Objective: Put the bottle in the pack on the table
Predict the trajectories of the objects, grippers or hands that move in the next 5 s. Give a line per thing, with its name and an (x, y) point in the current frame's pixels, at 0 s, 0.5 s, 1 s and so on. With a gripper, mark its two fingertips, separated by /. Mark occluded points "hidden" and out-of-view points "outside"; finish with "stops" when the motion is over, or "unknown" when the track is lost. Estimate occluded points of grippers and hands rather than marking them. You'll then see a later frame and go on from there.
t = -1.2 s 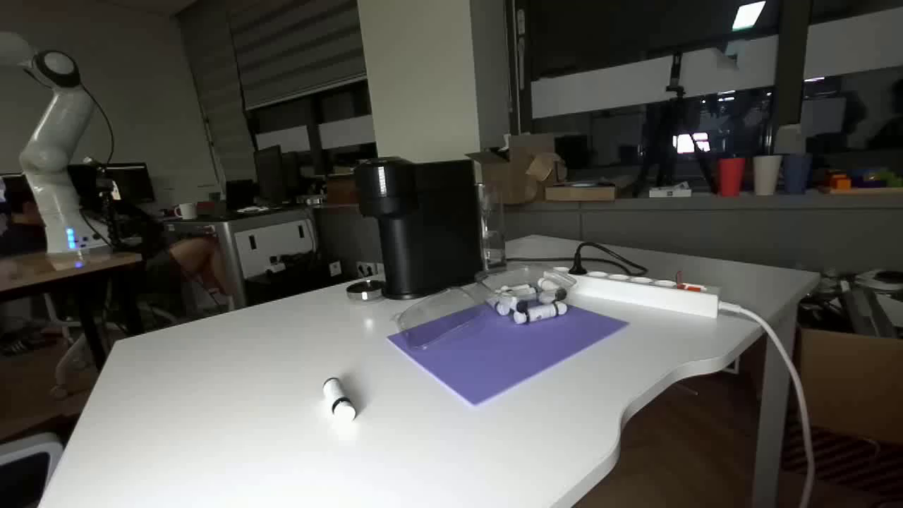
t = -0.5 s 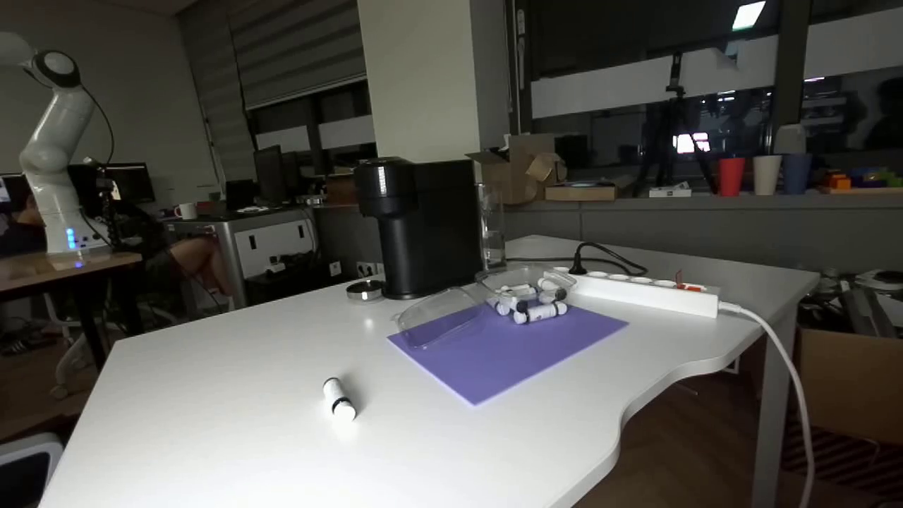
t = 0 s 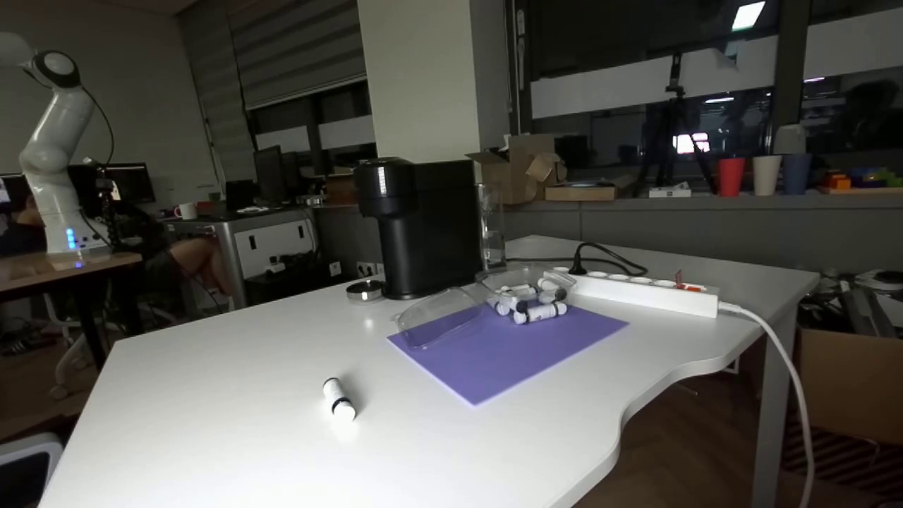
small white bottle with black band: (339, 399) (339, 399) (339, 399) (339, 399) (339, 399) (339, 399) (337, 400) (336, 400) (350, 383) (407, 317) (465, 252)
black two-finger gripper: outside outside (401, 354)/(454, 319) (398, 348)/(453, 314) (388, 337)/(443, 307) (337, 345)/(402, 326) (317, 363)/(375, 350) (317, 384)/(358, 376) (333, 382)/(360, 377) (390, 315)/(414, 311) (447, 249)/(468, 245)

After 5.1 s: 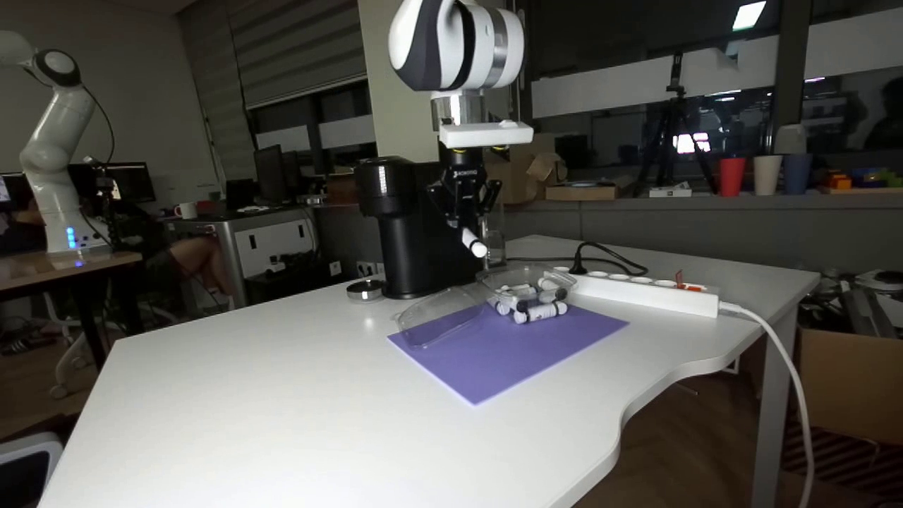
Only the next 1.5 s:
small white bottle with black band: (473, 243) (508, 234) (518, 247) (516, 262)
black two-finger gripper: (454, 240)/(476, 236) (491, 232)/(509, 228) (502, 246)/(519, 241) (501, 261)/(518, 255)

